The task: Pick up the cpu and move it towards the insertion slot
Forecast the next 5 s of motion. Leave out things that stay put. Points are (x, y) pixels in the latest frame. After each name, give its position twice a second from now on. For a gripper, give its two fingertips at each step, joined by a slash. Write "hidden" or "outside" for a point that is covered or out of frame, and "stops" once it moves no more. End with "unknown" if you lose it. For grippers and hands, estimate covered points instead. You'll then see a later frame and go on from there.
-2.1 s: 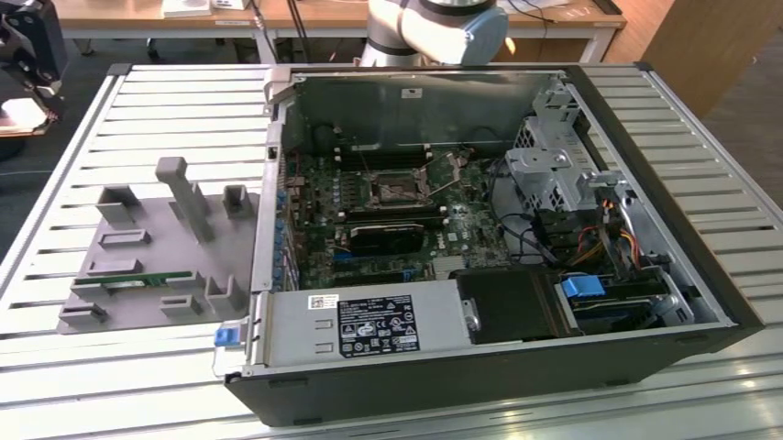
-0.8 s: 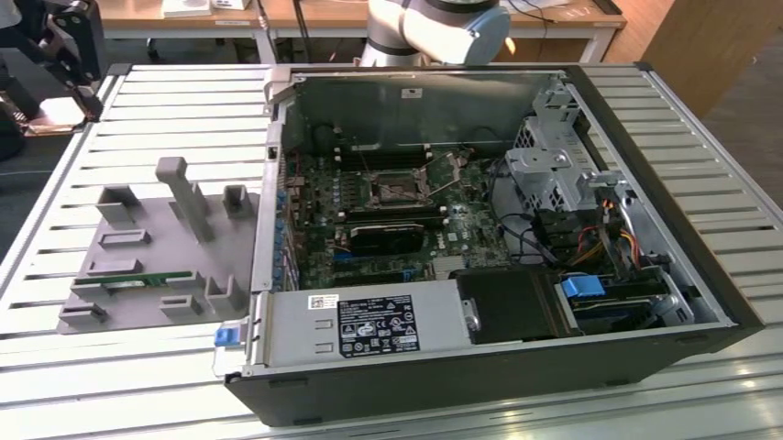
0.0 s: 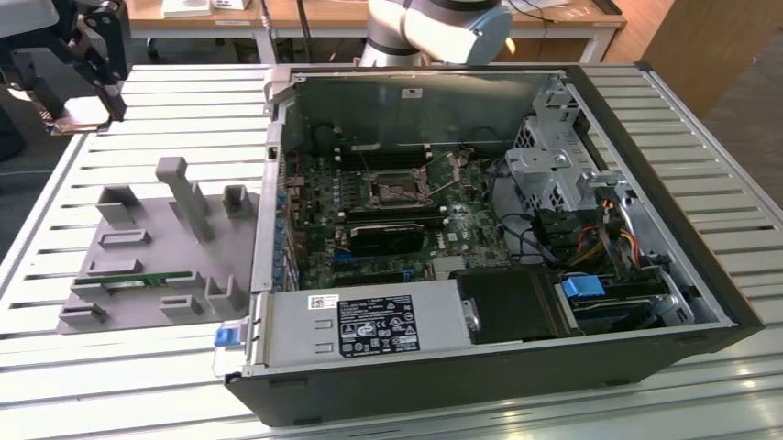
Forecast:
silver square CPU: (81, 115) (99, 115) (122, 114) (142, 113) (160, 112) (179, 112) (197, 112) (216, 111) (235, 110) (253, 109) (272, 108)
gripper: (123, 119)/(71, 122) (139, 118)/(88, 121) (158, 118)/(107, 121) (180, 117)/(130, 120) (197, 116)/(147, 119) (213, 116)/(164, 119) (230, 115)/(182, 118) (248, 115)/(200, 118) (267, 114)/(220, 117) (285, 113)/(238, 116) (302, 113)/(256, 116)

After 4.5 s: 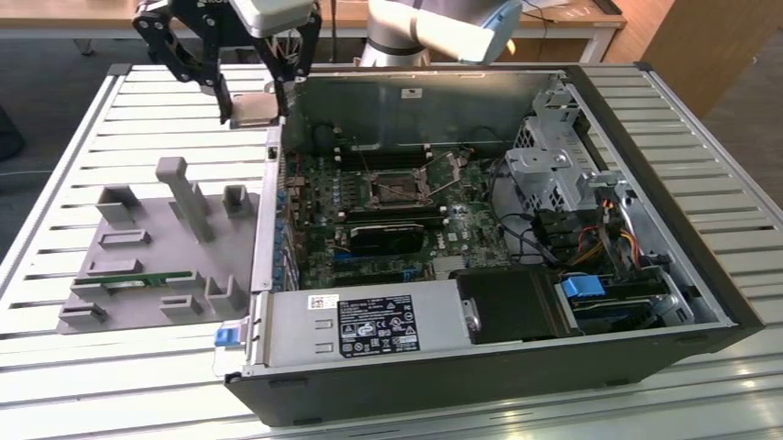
silver square CPU: (253, 109) (272, 108) (291, 107) (310, 106) (329, 105) (347, 104) (365, 103) (379, 99) (388, 96) (394, 93) (398, 91)
gripper: (285, 113)/(238, 116) (302, 113)/(256, 116) (320, 112)/(274, 115) (338, 112)/(292, 114) (356, 111)/(312, 114) (375, 110)/(331, 113) (389, 107)/(345, 109) (402, 104)/(360, 106) (411, 100)/(370, 103) (416, 97)/(376, 99) (421, 96)/(381, 98)

